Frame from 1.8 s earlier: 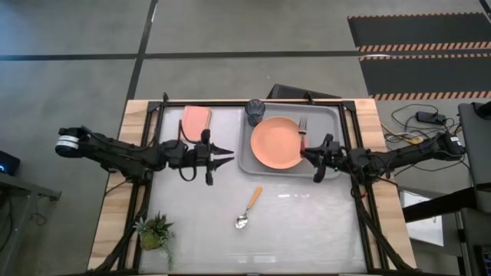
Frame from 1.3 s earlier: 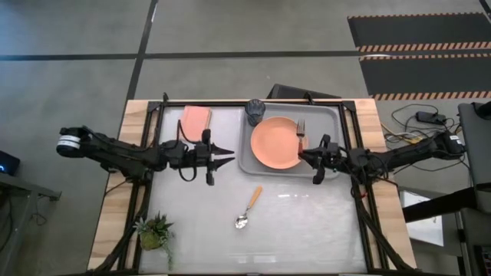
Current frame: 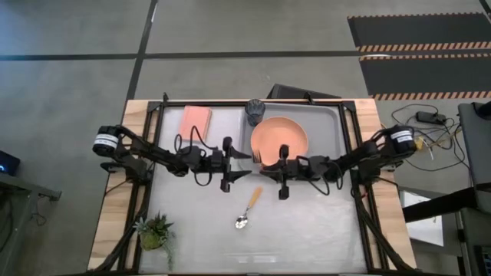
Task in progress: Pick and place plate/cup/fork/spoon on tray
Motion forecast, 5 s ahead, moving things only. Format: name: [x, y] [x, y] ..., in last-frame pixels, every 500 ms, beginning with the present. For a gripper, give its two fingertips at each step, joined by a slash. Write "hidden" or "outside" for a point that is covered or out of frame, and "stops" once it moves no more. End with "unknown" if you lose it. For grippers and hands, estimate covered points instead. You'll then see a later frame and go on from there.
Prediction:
pink-handled fork: [259, 166] [254, 166] [245, 181] [241, 189] [242, 188] [243, 187] [243, 186] [249, 187] [264, 174] [284, 162] [309, 155]
robot's left gripper: [252, 158]/[252, 171] [253, 161]/[252, 171] [252, 173]/[252, 173] [242, 194]/[241, 195] [242, 193]/[242, 193] [243, 192]/[242, 193] [243, 191]/[243, 192] [245, 184]/[241, 190] [244, 177]/[239, 185] [244, 170]/[240, 178] [244, 169]/[240, 177]
robot's right gripper: [263, 168]/[263, 167] [254, 168]/[254, 167] [255, 173]/[255, 167] [267, 185]/[264, 172] [251, 189]/[246, 177] [244, 195]/[239, 190] [242, 191]/[242, 191] [245, 191]/[244, 191] [258, 178]/[257, 177] [279, 167]/[279, 167] [292, 159]/[292, 159]

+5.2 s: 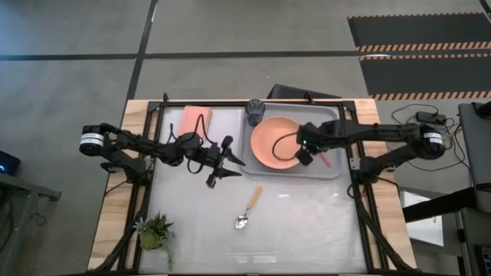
pink-handled fork: [320, 152] [331, 146] [331, 146] [328, 147] [324, 148] stops
robot's left gripper: [245, 166]/[242, 174] [245, 165]/[242, 173] [246, 162]/[243, 170] [247, 155]/[245, 163] stops
robot's right gripper: [308, 147]/[308, 146] [322, 139]/[322, 139] [322, 140]/[323, 140] [318, 137]/[319, 137] [314, 140]/[315, 140] [314, 144]/[314, 143] [312, 142]/[316, 141] [312, 133]/[313, 133] [310, 138]/[310, 138] [312, 144]/[312, 144] [310, 144]/[310, 144]

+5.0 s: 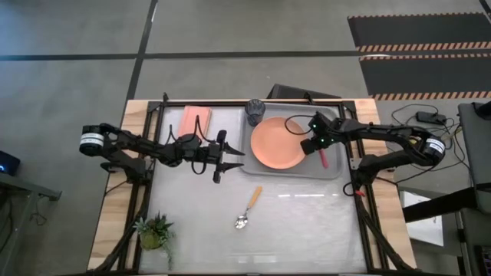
orange-handled spoon: [249, 209] [249, 209] [249, 209] [249, 209] [249, 209] [249, 209] [249, 209] [249, 209] [252, 207] [257, 199] [282, 167]
robot's left gripper: [245, 155]/[244, 164] [245, 155]/[244, 164] [245, 155]/[244, 164] [244, 155]/[243, 163] [231, 144]/[231, 153] stops
robot's right gripper: [309, 144]/[309, 144] [315, 140]/[315, 140] [317, 137]/[317, 137] [304, 140]/[304, 140] [279, 166]/[279, 166] [259, 187]/[259, 187] [250, 199]/[247, 190] [249, 210]/[244, 202] [249, 212]/[246, 206] [249, 209]/[249, 209] [274, 171]/[274, 170]

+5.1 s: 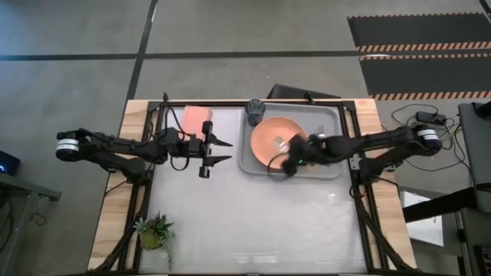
orange-handled spoon: [294, 153] [316, 144] [321, 149] [318, 148] [316, 148] [315, 149] [315, 149] [314, 149] stops
robot's right gripper: [286, 157]/[286, 156] [318, 141]/[319, 141] [316, 146]/[317, 146] [312, 146]/[313, 146] [310, 146]/[312, 146] [306, 141]/[311, 142] [319, 151]/[319, 151] [315, 160]/[315, 160] [310, 157]/[310, 157] [320, 148]/[320, 148] [322, 133]/[322, 133]

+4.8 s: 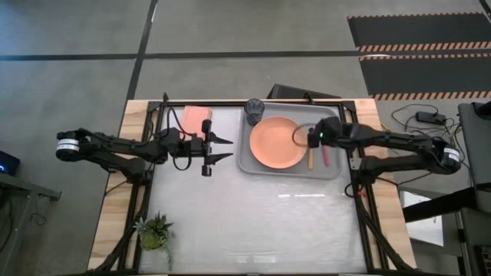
robot's left gripper: [233, 143]/[233, 152] [233, 143]/[233, 152] [233, 143]/[233, 152] [233, 143]/[233, 152] [233, 143]/[233, 152] [233, 144]/[233, 153] [234, 144]/[233, 154] [227, 150]/[227, 159] [207, 157]/[207, 158] [200, 160]/[200, 160] [201, 160]/[201, 160]
robot's right gripper: [320, 137]/[320, 137] [319, 130]/[319, 130] [318, 135]/[318, 135] [322, 131]/[322, 131] [319, 134]/[319, 134] [317, 132]/[317, 132] [305, 139]/[305, 139] [300, 154]/[300, 154] [308, 158]/[308, 158] [312, 158]/[312, 158] [314, 156]/[314, 156]

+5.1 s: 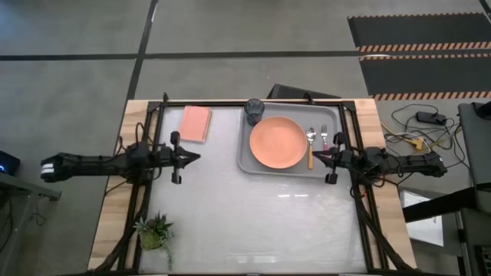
robot's left gripper: [202, 158]/[202, 158] [205, 161]/[205, 161] [207, 163]/[207, 163] [207, 166]/[207, 166] [207, 168]/[207, 168] stops

